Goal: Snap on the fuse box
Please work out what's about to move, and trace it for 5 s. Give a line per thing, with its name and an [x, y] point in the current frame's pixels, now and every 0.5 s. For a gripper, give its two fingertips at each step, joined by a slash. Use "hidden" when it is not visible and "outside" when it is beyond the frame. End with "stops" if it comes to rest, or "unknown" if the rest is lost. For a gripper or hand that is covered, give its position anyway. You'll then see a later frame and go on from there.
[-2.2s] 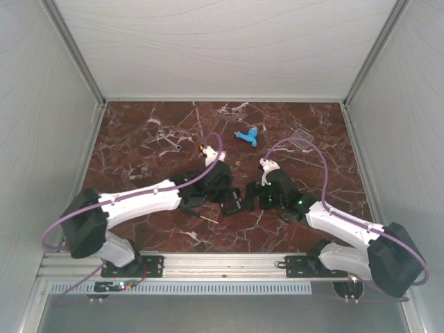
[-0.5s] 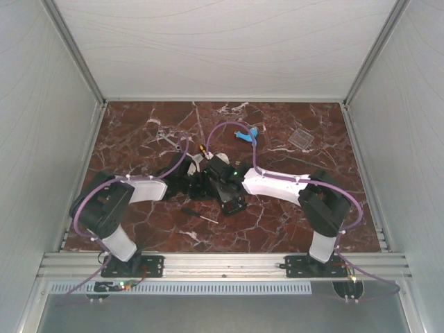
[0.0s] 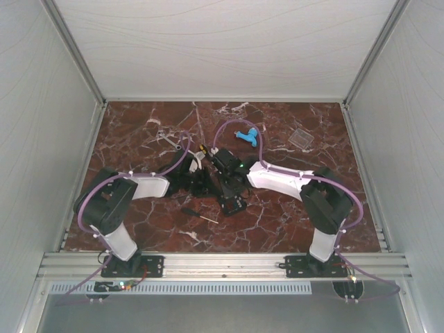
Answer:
robot's left gripper: [217, 195]/[220, 194] [218, 195]/[220, 195] [219, 195]/[221, 194] [220, 196]/[222, 195] [213, 198]/[220, 195] [216, 200]/[223, 198] [218, 198]/[221, 197] [213, 205]/[219, 204] [215, 208]/[222, 205] stops
robot's right gripper: [227, 196]/[229, 196] [228, 197]/[229, 196] [229, 195]/[231, 194] [232, 195]/[236, 193] [230, 186]/[237, 182] [240, 188]/[249, 184] [229, 194]/[236, 191] [225, 198]/[229, 197] stops

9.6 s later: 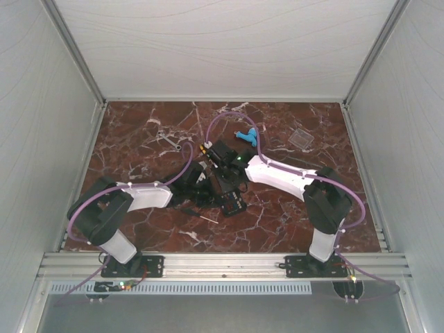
robot's left gripper: [220, 205]/[222, 204] [220, 205]/[222, 204] [220, 205]/[222, 204] [220, 205]/[222, 204] [220, 205]/[222, 204] [220, 205]/[222, 204] [220, 205]/[222, 204] [220, 205]/[222, 204] [212, 210]/[219, 207] [199, 210]/[214, 204] [191, 211]/[209, 203]
robot's right gripper: [225, 190]/[227, 189] [227, 195]/[228, 194] [227, 199]/[229, 198] [230, 201]/[231, 200] [228, 198]/[229, 197] [227, 196]/[228, 195] [227, 197]/[229, 196] [228, 198]/[229, 197] [225, 184]/[234, 180] [232, 170]/[243, 165] [231, 164]/[241, 159]

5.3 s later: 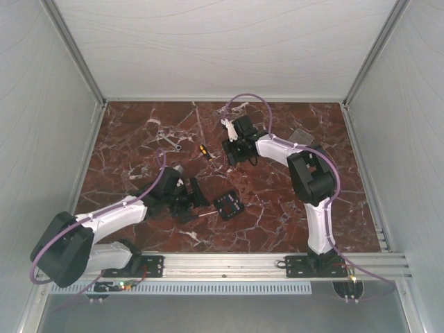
robot's left gripper: [191, 211]/[209, 203] [188, 212]/[207, 205] [186, 210]/[205, 202] [186, 210]/[205, 202] [187, 209]/[206, 201] [192, 198]/[208, 189] [191, 194]/[208, 186] [189, 197]/[206, 189] stops
robot's right gripper: [230, 164]/[240, 159] [234, 170]/[240, 166] [234, 169]/[241, 165] [234, 166]/[238, 163] [235, 167]/[238, 165] [235, 170]/[238, 169] [234, 173]/[241, 170] [230, 172]/[237, 169] [234, 179]/[241, 176] stops

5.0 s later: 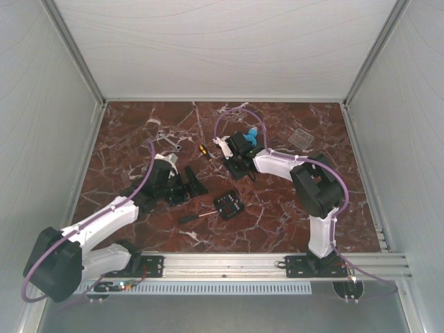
robot's left gripper: [189, 198]/[207, 190] [189, 198]/[207, 191] [190, 198]/[207, 191] [192, 192]/[207, 184] [205, 182]/[213, 176] [209, 180]/[214, 176] [211, 178]/[214, 175] [211, 180]/[213, 178] [211, 180]/[212, 179] [211, 180]/[211, 179] [208, 180]/[208, 179]
robot's right gripper: [234, 177]/[239, 173] [235, 177]/[239, 173] [236, 177]/[239, 175] [238, 176]/[241, 174] [225, 179]/[228, 176] [217, 182]/[220, 179] [213, 181]/[216, 178] [212, 180]/[215, 178] [211, 182]/[214, 179] [210, 182]/[213, 179] [209, 179]/[219, 172]

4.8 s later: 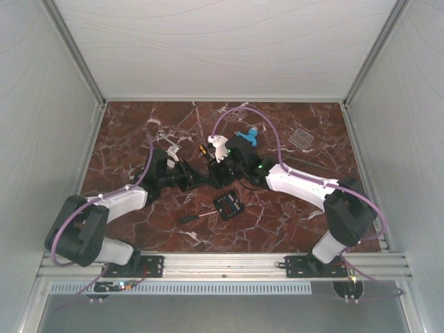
small yellow fuse: hidden [207, 180] [205, 170] [206, 169] [206, 169] hidden hidden hidden hidden hidden hidden
robot's left gripper: [210, 180]/[210, 180] [204, 177]/[205, 177] [204, 168]/[204, 167] [205, 167]/[205, 166] [205, 168]/[205, 167] [206, 186]/[208, 179] [207, 204]/[213, 197] [211, 205]/[215, 200] stops
robot's right gripper: [208, 182]/[215, 176] [212, 175]/[222, 173] [207, 171]/[212, 172] [207, 168]/[209, 169] [207, 168]/[208, 169] [214, 167]/[215, 167] [222, 191]/[224, 190] [221, 203]/[222, 202] stops

